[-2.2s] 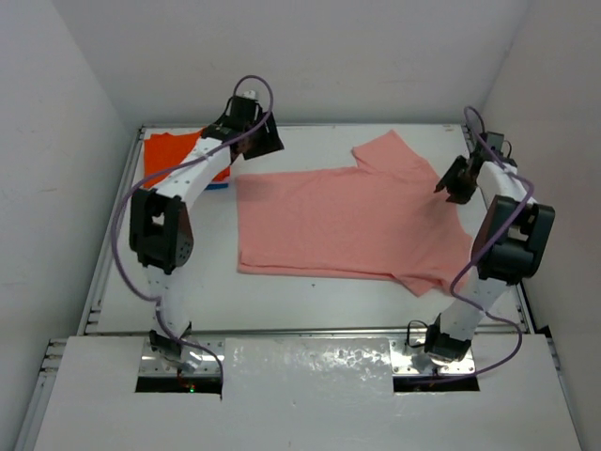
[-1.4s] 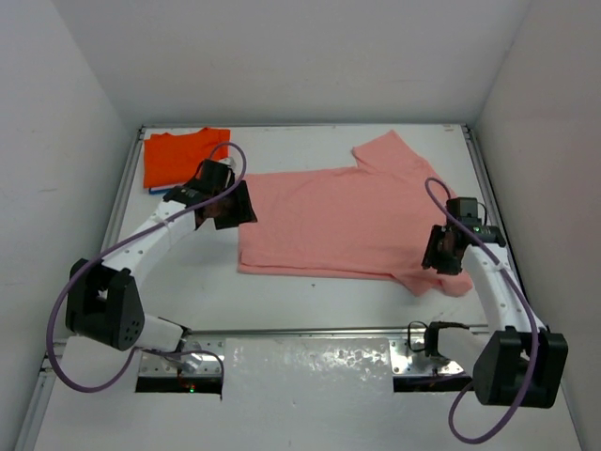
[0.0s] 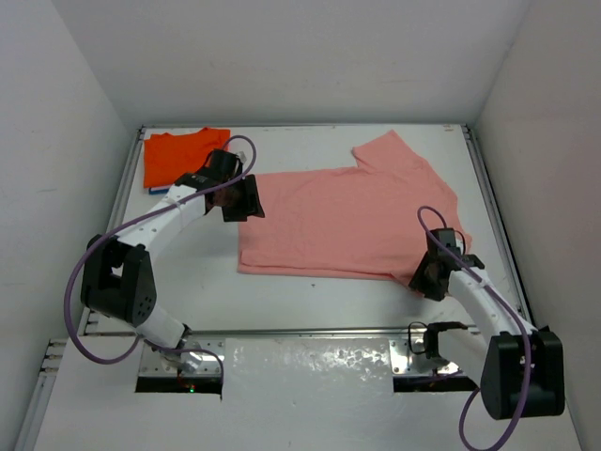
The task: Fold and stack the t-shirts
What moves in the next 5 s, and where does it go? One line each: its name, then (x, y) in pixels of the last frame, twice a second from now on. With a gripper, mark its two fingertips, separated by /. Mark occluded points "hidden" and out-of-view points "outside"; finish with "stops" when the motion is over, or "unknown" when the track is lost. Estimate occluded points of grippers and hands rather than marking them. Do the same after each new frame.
robot's left gripper: (248, 219)/(264, 215) (249, 216)/(265, 213) (248, 216)/(263, 213) (246, 216)/(260, 212) (244, 218)/(259, 215) (244, 226)/(258, 223) (239, 254)/(253, 250) (241, 253)/(255, 250) (241, 253)/(253, 250) (242, 259)/(252, 256) (251, 258)/(253, 257)
robot's right gripper: (414, 289)/(424, 294) (417, 291)/(422, 295) (424, 267)/(425, 267) (423, 249)/(424, 249) (427, 215)/(446, 222) (434, 232)/(450, 237) (440, 234)/(454, 238) (444, 242)/(457, 246) (450, 245)/(462, 249) stops

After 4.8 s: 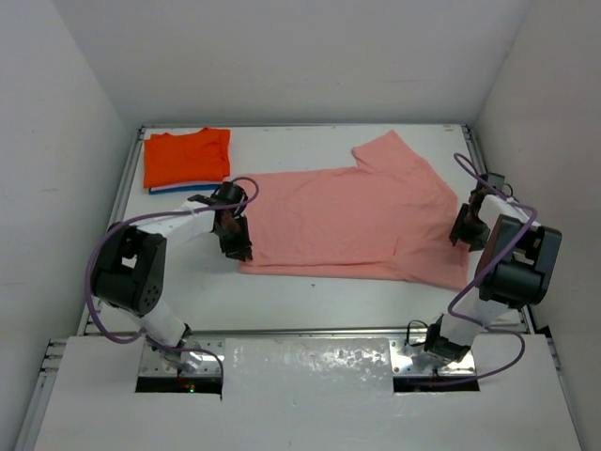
robot's left gripper: (246, 259)/(252, 258) (252, 257)/(254, 256) (253, 252)/(256, 251) (255, 247)/(257, 247) (254, 245)/(256, 244) (249, 227)/(251, 226) (246, 225)/(248, 224) (236, 232)/(249, 226) (230, 243)/(250, 233) (235, 257)/(254, 248) (242, 257)/(259, 249)
robot's right gripper: (456, 245)/(468, 250) (451, 244)/(462, 248) (450, 244)/(460, 248) (463, 241)/(463, 241) (471, 231)/(471, 231) (474, 197)/(475, 197) (460, 187)/(460, 187) (441, 192)/(451, 197) (443, 205)/(468, 215) (439, 234)/(456, 243) (443, 239)/(460, 248)

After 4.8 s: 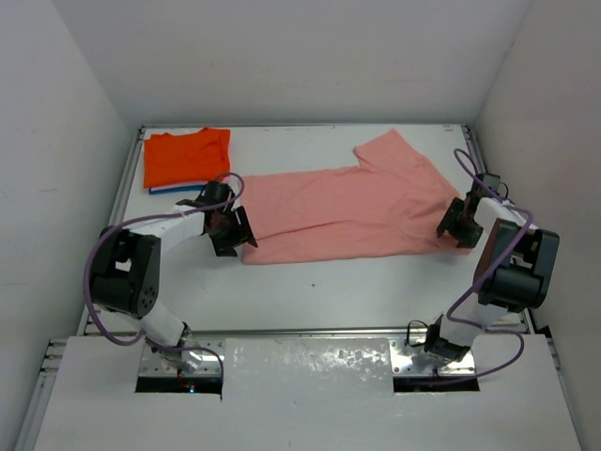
pink t-shirt: (361, 206) (357, 207) (353, 208) (350, 209) (346, 210) (346, 210) stops
robot's left gripper: (238, 254)/(257, 245) (250, 260)/(256, 257) (244, 254)/(246, 253) (234, 257)/(236, 256) (230, 260)/(232, 259) (228, 255)/(230, 254) (228, 253)/(230, 252) (227, 257)/(229, 256) (220, 270)/(235, 264) (221, 220)/(234, 215) (241, 221)/(246, 219)
robot's right gripper: (440, 236)/(457, 245) (446, 242)/(460, 248) (454, 250)/(455, 250) (459, 248)/(462, 250) (443, 243)/(452, 249) (442, 246)/(449, 250) (444, 253)/(445, 253) (456, 234)/(457, 235) (453, 244)/(456, 245) (436, 209)/(446, 213) (422, 201)/(436, 206)

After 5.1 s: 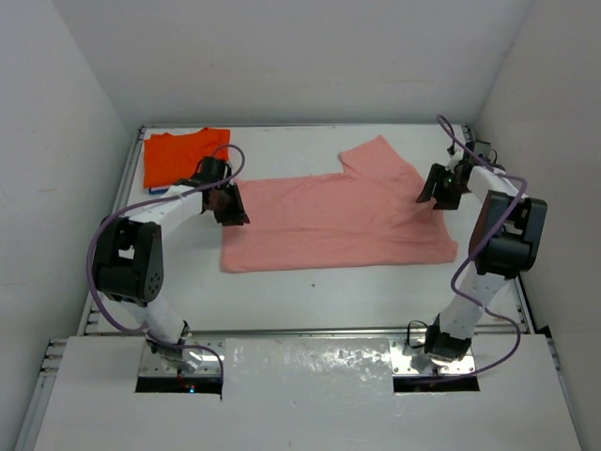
robot's left gripper: (244, 222)/(249, 221) (245, 228)/(250, 226) (244, 228)/(250, 226) (243, 228)/(248, 227) (241, 226)/(247, 225) (240, 227)/(245, 226) (239, 227)/(245, 226) (239, 227)/(245, 225) (242, 227)/(247, 225) (238, 184)/(252, 180) (227, 175)/(241, 172)
robot's right gripper: (419, 202)/(433, 207) (415, 200)/(428, 205) (409, 196)/(419, 201) (411, 199)/(421, 202) (396, 186)/(409, 186) (389, 198)/(402, 198) (385, 209)/(395, 209) (389, 210)/(390, 210) (380, 201)/(386, 201) (383, 153)/(403, 153) (389, 149)/(407, 151)

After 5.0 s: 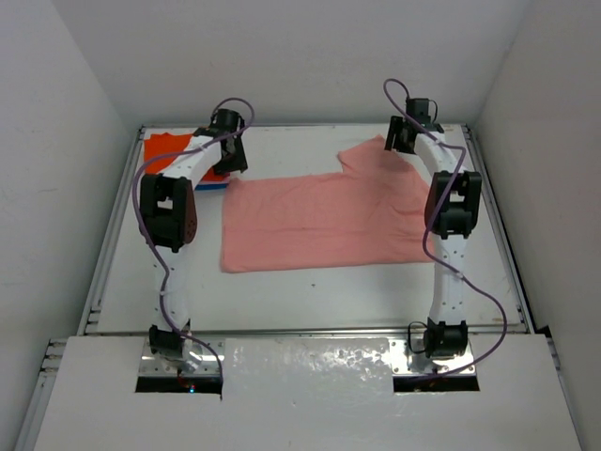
pink t-shirt: (342, 213) (342, 213) (346, 216) (351, 221) (350, 221) (350, 221) (350, 221) (351, 221) (352, 220) (353, 219) (351, 227)
robot's left gripper: (227, 175)/(241, 172) (234, 186)/(248, 184) (248, 193)/(262, 192) (260, 180)/(274, 179) (234, 166)/(248, 164) (239, 171)/(253, 170) (237, 174)/(250, 173) (234, 181)/(247, 180) (244, 179)/(246, 178) (241, 166)/(243, 165) (237, 180)/(239, 179)
robot's right gripper: (389, 149)/(407, 151) (385, 167)/(404, 170) (401, 174)/(419, 178) (410, 165)/(429, 169) (404, 150)/(421, 155) (401, 147)/(416, 151) (404, 150)/(405, 151) (413, 144)/(414, 145) (412, 147)/(413, 147) (430, 145)/(431, 145) (439, 177)/(439, 177)

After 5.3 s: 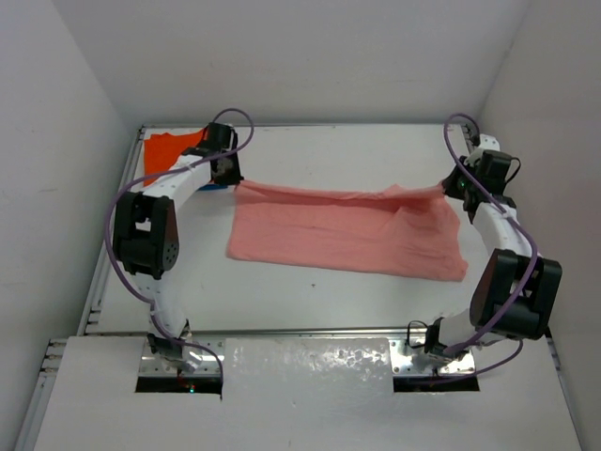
robot's left gripper: (235, 182)/(237, 182) (232, 198)/(234, 198) (226, 209)/(235, 208) (224, 194)/(238, 192) (250, 211)/(258, 211) (252, 225)/(258, 225) (251, 207)/(258, 207) (250, 203)/(256, 203) (249, 200)/(255, 200) (248, 198)/(255, 198) (250, 195)/(256, 195)
robot's right gripper: (444, 182)/(445, 182) (445, 214)/(445, 214) (439, 240)/(444, 242) (433, 219)/(450, 224) (414, 207)/(428, 211) (393, 206)/(406, 208) (383, 213)/(394, 214) (384, 227)/(391, 228) (394, 222)/(398, 222) (394, 220)/(395, 221) (387, 248)/(387, 248)

